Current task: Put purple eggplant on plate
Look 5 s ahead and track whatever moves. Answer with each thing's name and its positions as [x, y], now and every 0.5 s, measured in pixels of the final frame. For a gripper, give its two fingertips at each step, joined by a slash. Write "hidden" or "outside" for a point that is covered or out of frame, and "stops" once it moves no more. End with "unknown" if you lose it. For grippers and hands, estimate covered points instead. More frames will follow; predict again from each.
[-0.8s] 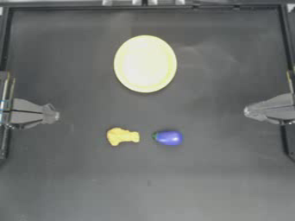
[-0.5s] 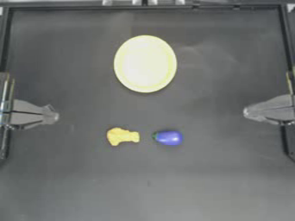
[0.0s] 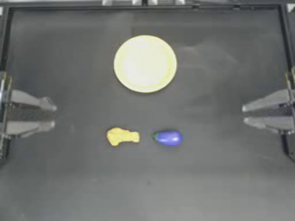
purple eggplant: [168, 137] [168, 137] [168, 137] [168, 137] [168, 137] [168, 137] [168, 137] [168, 137] [167, 132] [160, 106] [150, 76]
left gripper: [56, 108]/[54, 124] [59, 100]/[55, 137] [61, 98]/[57, 135] [62, 97]/[60, 132] [63, 96]/[62, 131] [65, 96]/[63, 131] [66, 97]/[64, 131] [67, 97]/[65, 131] [67, 97]/[65, 131] [67, 97]/[66, 131] [70, 99]/[69, 132]
right gripper: [242, 109]/[244, 120] [237, 96]/[241, 133] [216, 102]/[220, 137] [195, 107]/[199, 141] [178, 113]/[182, 144] [175, 119]/[177, 145] [171, 125]/[173, 145] [169, 130]/[170, 145] [168, 124]/[169, 139] [162, 99]/[162, 114] [153, 70]/[153, 84]

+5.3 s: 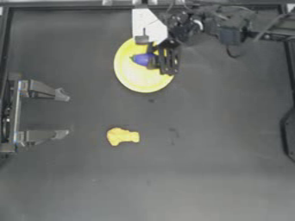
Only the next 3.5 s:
right gripper: [148, 53]/[147, 67] [146, 52]/[145, 66] [146, 54]/[146, 69] [144, 48]/[144, 67] [142, 42]/[142, 65] [149, 47]/[149, 73] [159, 55]/[157, 83] [168, 64]/[166, 93]

